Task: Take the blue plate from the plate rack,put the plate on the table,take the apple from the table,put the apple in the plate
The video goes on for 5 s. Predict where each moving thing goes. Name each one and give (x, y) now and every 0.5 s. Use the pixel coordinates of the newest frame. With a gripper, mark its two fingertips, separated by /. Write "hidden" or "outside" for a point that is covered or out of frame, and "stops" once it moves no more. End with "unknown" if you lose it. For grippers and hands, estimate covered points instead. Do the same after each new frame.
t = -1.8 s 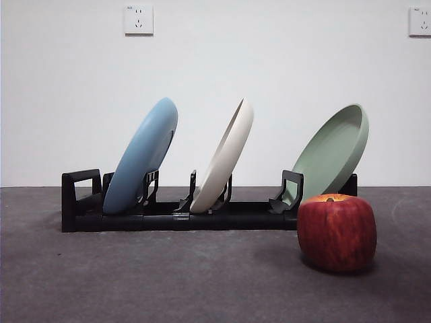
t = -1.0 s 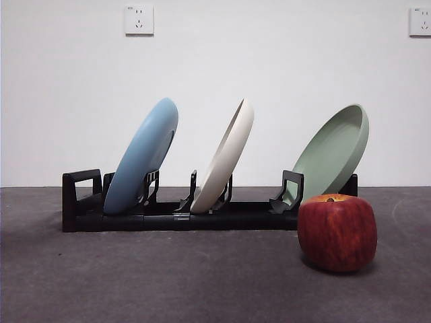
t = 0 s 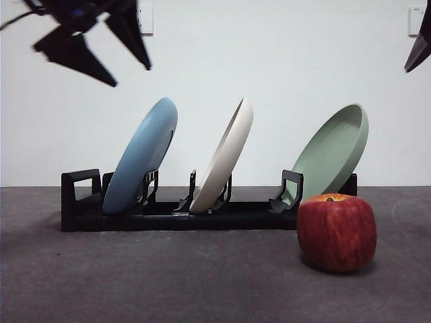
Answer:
blue plate: (141, 156) (141, 156) (147, 147) (157, 37) (119, 3) (150, 139) (170, 237) (170, 255) stops
red apple: (337, 233) (337, 233) (337, 233) (337, 233) (337, 233) (337, 233) (337, 233) (337, 233) (337, 233) (339, 227) (258, 171)
left gripper: (116, 85)/(150, 69) (145, 122)/(176, 111) (168, 114)/(178, 117) outside outside outside (209, 260)/(217, 264) (215, 311)/(228, 309) outside outside outside
right gripper: (405, 69)/(407, 72) (405, 69)/(407, 72) (405, 69)/(407, 72) (405, 69)/(407, 72) (405, 69)/(407, 72) (405, 69)/(408, 72) (405, 70)/(408, 73) (374, 82)/(402, 97) (317, 154)/(387, 172) (294, 256)/(369, 241) (215, 192)/(285, 190)

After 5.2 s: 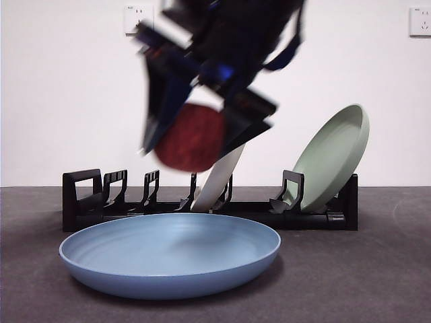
red apple: (189, 137) (184, 224) (182, 224) (178, 224) stops
left gripper: outside outside outside outside outside outside (54, 56)/(59, 49) (44, 69)/(51, 63) outside outside outside
right gripper: (143, 153)/(211, 162) (146, 252)/(213, 238) (142, 234)/(211, 225) (150, 164)/(218, 170) (255, 0)/(295, 11) outside (364, 45)/(369, 51) (365, 45)/(369, 51) (364, 45)/(369, 51) (365, 45)/(369, 51) (372, 42)/(376, 48)

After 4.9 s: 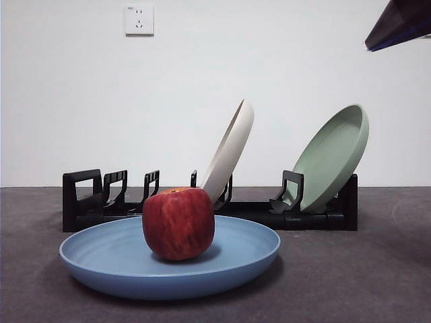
right gripper: (365, 45)/(369, 51) (392, 32)/(397, 38) outside outside outside outside outside outside outside outside outside

